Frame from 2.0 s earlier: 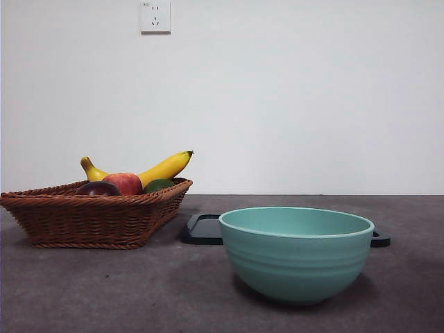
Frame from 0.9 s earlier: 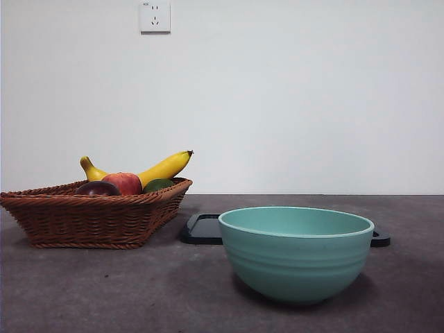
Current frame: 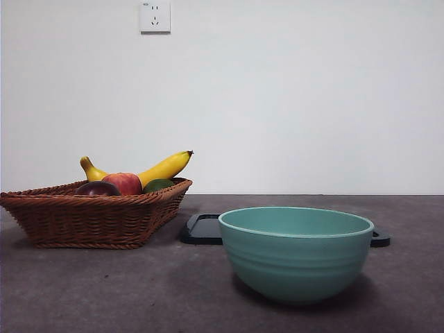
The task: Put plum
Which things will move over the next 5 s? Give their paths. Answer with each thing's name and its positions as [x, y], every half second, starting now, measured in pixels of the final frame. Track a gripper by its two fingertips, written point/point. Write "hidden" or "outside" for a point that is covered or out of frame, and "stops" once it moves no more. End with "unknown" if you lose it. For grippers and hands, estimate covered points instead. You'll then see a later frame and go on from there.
dark purple plum: [98, 202] [98, 202] [98, 202] [98, 202] [98, 202] [98, 202] [98, 202] [97, 202] [108, 168] [143, 87] [260, 106]
left gripper: outside outside outside outside outside [37, 92]/[84, 69] [71, 160]/[115, 155] [75, 195]/[118, 192] [93, 175]/[131, 171] [130, 98]/[168, 90] [243, 121]/[290, 104]

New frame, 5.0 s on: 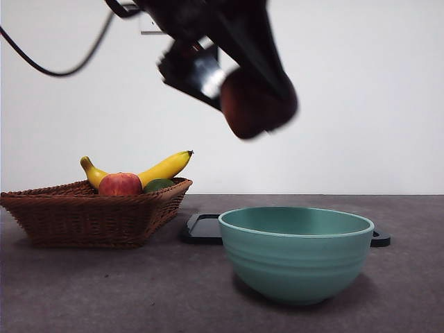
dark purple plum: [259, 101] [292, 218] [295, 241] [296, 242] [296, 242] [296, 242] [296, 242] [296, 242] [296, 242] [296, 242] [290, 237]
teal bowl: [296, 255] [296, 255] [296, 255] [296, 255] [296, 255] [296, 255] [296, 255] [296, 255] [296, 255] [296, 255] [288, 249]
left gripper: [241, 117]/[289, 99] [276, 226]/[321, 238] [276, 243]/[323, 253] [294, 183]/[346, 188] [193, 34]/[233, 7] [110, 60]/[146, 8] [78, 85]/[107, 4] [79, 83]/[106, 1] [79, 83]/[106, 1] [83, 81]/[108, 0] [85, 80]/[110, 0]
right gripper: outside outside outside outside outside outside outside [398, 70]/[423, 86] [328, 170]/[367, 183] [316, 221]/[337, 226] [320, 226]/[330, 228]

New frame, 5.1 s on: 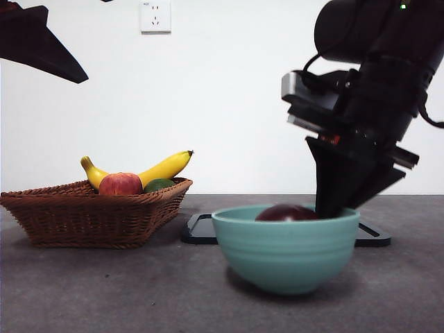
dark purple plum: [288, 236] [274, 181] [276, 185] [276, 203] stops
teal bowl: [286, 248] [273, 188] [274, 191] [275, 208] stops
left gripper: [85, 80]/[110, 0] [86, 80]/[110, 0] [86, 80]/[110, 0] [85, 80]/[110, 0] [86, 80]/[110, 0] [87, 79]/[111, 0] [87, 79]/[111, 0] [133, 71]/[162, 7] [213, 58]/[254, 19] [248, 129]/[290, 111] [255, 188]/[299, 180]
right gripper: [321, 225]/[330, 227] [304, 173]/[310, 174] [302, 176]/[311, 177] [301, 190]/[318, 190] [339, 82]/[358, 90] [403, 50]/[423, 68] [429, 51]/[443, 69] [430, 46]/[443, 64] [431, 46]/[443, 64] [435, 49]/[443, 67] [440, 52]/[443, 69]

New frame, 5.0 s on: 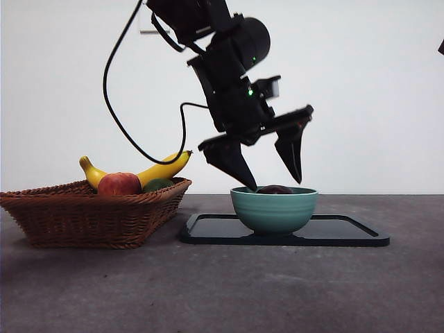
dark purple plum: [276, 205] [276, 205] [275, 204] [271, 182] [238, 50] [152, 14] [118, 89] [90, 181] [95, 201] stops
left gripper: [255, 190]/[300, 183] [259, 200]/[303, 198] [258, 204]/[299, 203] [255, 183]/[291, 179] [223, 53]/[255, 40] [133, 17]/[168, 8] [102, 90]/[138, 83] [76, 179]/[110, 177] [80, 199]/[114, 199] [73, 165]/[120, 162] [82, 67]/[122, 36]
right gripper: [440, 52]/[443, 69] [440, 52]/[443, 69] [440, 52]/[443, 69] [440, 52]/[443, 69] [440, 52]/[443, 69] [439, 52]/[443, 69] [439, 52]/[443, 69] [439, 52]/[443, 69] [438, 51]/[443, 68] [437, 50]/[443, 67] [427, 44]/[443, 62]

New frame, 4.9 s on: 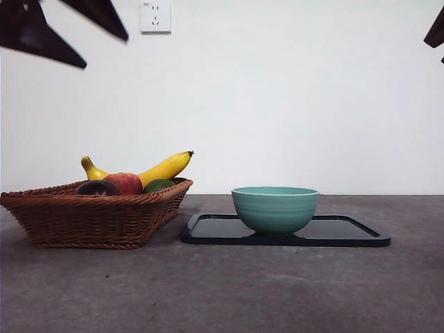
teal bowl: [275, 210] [275, 210] [275, 210] [275, 210] [275, 210] [275, 210] [273, 193] [293, 70] [292, 144] [291, 240] [286, 252]
left gripper: [85, 67]/[127, 40] [55, 69]/[85, 11] [44, 69]/[69, 0] stops
right gripper: [427, 44]/[443, 62] [427, 44]/[443, 62] [415, 41]/[435, 62] [335, 67]/[368, 83] [302, 158]/[332, 168] [300, 202]/[322, 206] [305, 182]/[310, 183] [331, 59]/[338, 61] [331, 127]/[340, 127] [326, 219]/[336, 218] [325, 177]/[339, 180]

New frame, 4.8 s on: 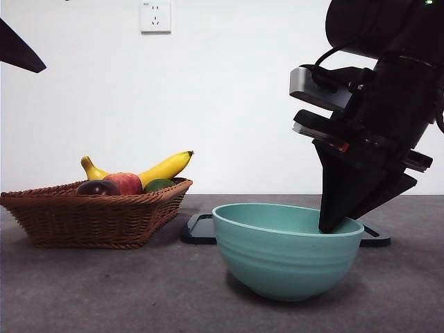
left gripper: [44, 69]/[68, 0] [44, 69]/[68, 0] [44, 69]/[68, 0] [44, 69]/[68, 0] [47, 60]/[67, 9] [56, 41]/[70, 3] [58, 37]/[71, 0] [54, 23]/[67, 0] outside outside outside
right gripper: [324, 232]/[334, 230] [325, 110]/[345, 120] outside [443, 3]/[443, 21] outside outside outside outside outside outside outside

